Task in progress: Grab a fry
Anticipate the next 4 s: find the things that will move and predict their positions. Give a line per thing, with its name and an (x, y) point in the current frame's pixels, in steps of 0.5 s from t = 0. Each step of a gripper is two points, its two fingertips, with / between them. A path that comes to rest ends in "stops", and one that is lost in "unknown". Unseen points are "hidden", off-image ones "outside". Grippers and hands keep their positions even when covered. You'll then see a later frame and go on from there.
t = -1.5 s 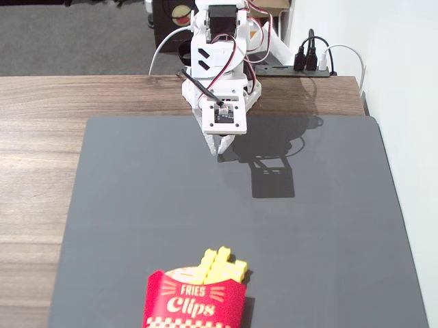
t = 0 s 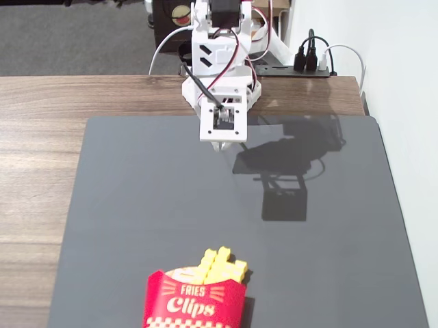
yellow fry clip: (211, 281) (211, 281) (211, 281) (211, 281) (211, 281) (209, 282) (206, 275) (204, 233) (202, 179)
gripper: (220, 150)/(220, 150) (221, 187)/(229, 188) (220, 226)/(247, 229) (217, 250)/(244, 254) (216, 261)/(243, 265) (216, 260)/(222, 261) (216, 247)/(222, 248) (211, 202)/(217, 203) (203, 155)/(209, 155)

